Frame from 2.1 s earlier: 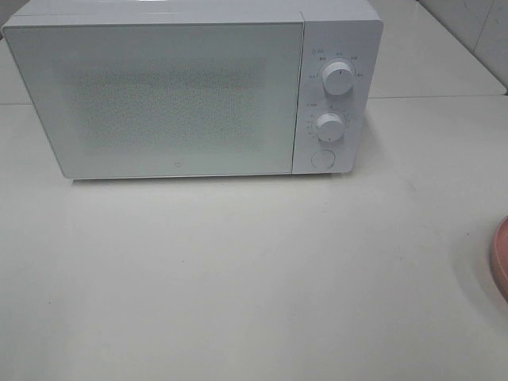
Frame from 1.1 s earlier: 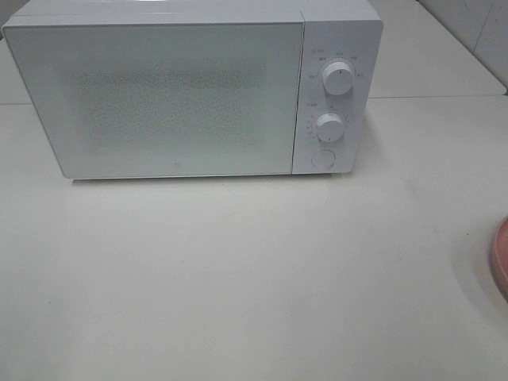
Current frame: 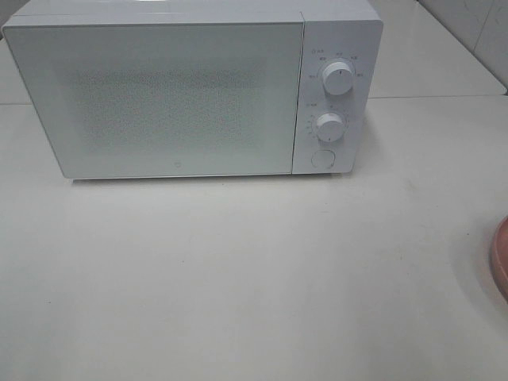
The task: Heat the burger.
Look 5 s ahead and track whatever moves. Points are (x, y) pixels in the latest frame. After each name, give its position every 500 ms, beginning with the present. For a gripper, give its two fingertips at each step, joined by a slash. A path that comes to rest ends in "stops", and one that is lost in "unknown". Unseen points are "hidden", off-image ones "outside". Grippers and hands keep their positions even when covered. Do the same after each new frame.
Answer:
black robot gripper: outside outside (485, 91)/(490, 91) (438, 104)/(444, 105) (390, 119)/(396, 119) (343, 133)/(349, 134) (334, 144)/(338, 146) (334, 154)/(337, 157) (333, 161)/(336, 164) (332, 167)/(334, 172) (331, 169)/(332, 174)

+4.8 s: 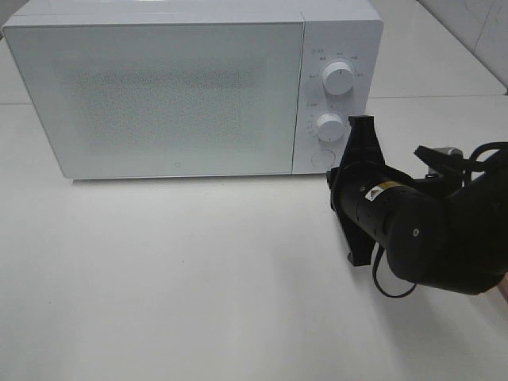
white microwave door: (163, 98) (163, 98) (163, 98) (163, 98) (163, 98) (163, 98) (159, 105) (140, 138) (111, 171) (97, 183) (97, 183)
black robot gripper: (332, 171)/(333, 176) (329, 166)/(330, 171) (326, 160)/(327, 165) (324, 156)/(324, 160) (322, 156)/(323, 161) (321, 156)/(322, 161) (320, 156)/(321, 161) (320, 156)/(320, 161) (319, 156)/(320, 161) (320, 155)/(321, 159) (325, 145)/(327, 150)

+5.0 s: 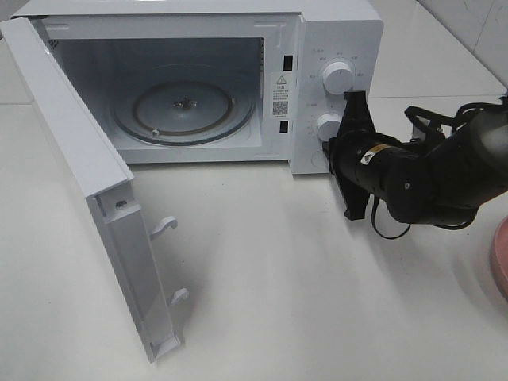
black robot gripper: (325, 145)/(327, 150) (329, 164)/(332, 167) (338, 198)/(343, 201) (384, 248)/(391, 249) (443, 252)/(459, 249) (455, 259)/(501, 244) (458, 272)/(504, 254) (462, 285)/(506, 264) (474, 292)/(506, 272) (495, 292)/(506, 281) (505, 294)/(506, 286)

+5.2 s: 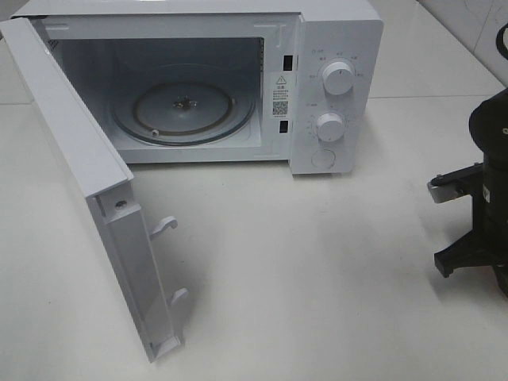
pink plate: hidden hidden hidden hidden hidden (503, 197) (500, 193) (481, 182) (443, 161) (407, 162) (364, 181)
burger: hidden hidden hidden hidden hidden hidden hidden hidden (458, 119) (421, 121) (361, 130)
black robot gripper: (506, 295)/(506, 287) (506, 306)/(506, 297) (506, 287)/(506, 279) (506, 263)/(506, 255) (506, 247)/(506, 237) (506, 239)/(506, 227) (506, 230)/(506, 218) (499, 219)/(500, 207) (477, 205)/(480, 191) (451, 207)/(454, 193) (418, 224)/(420, 209)

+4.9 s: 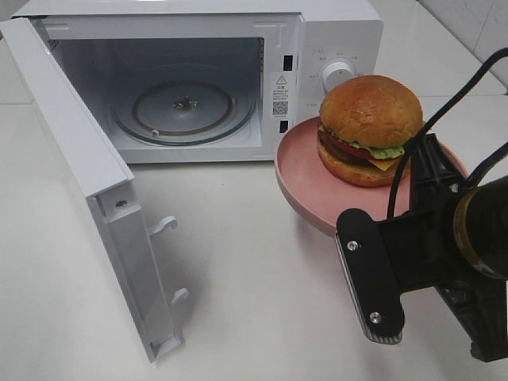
pink plate: (371, 181) (333, 183) (312, 185) (290, 188) (267, 182) (244, 171) (220, 161) (193, 153) (185, 138) (183, 121) (189, 116)
burger: (370, 131) (324, 127) (299, 132) (275, 137) (253, 135) (234, 128) (212, 121) (185, 115) (179, 102) (180, 87) (188, 82)
black robot gripper: (425, 223)/(426, 209) (394, 225)/(395, 211) (381, 223)/(383, 209) (369, 221)/(371, 207) (345, 211)/(347, 196) (315, 195)/(317, 181) (284, 181)/(285, 167) (253, 169)/(254, 156) (239, 151)/(240, 139) (226, 136)/(227, 125) (219, 133)/(220, 122)

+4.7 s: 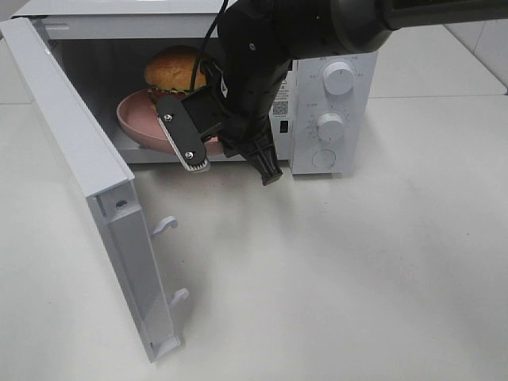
pink plate: (184, 118) (192, 114) (195, 112) stops
burger: (182, 84) (192, 81) (197, 79) (199, 78) stops
black robot gripper: (222, 134)/(223, 123) (218, 132)/(219, 121) (213, 131)/(215, 120) (206, 131)/(212, 118) (200, 131)/(209, 117) (204, 143)/(215, 117) (218, 153)/(229, 119) (245, 151)/(253, 123) (271, 149)/(276, 127) (399, 145)/(363, 104) (479, 182)/(458, 140)

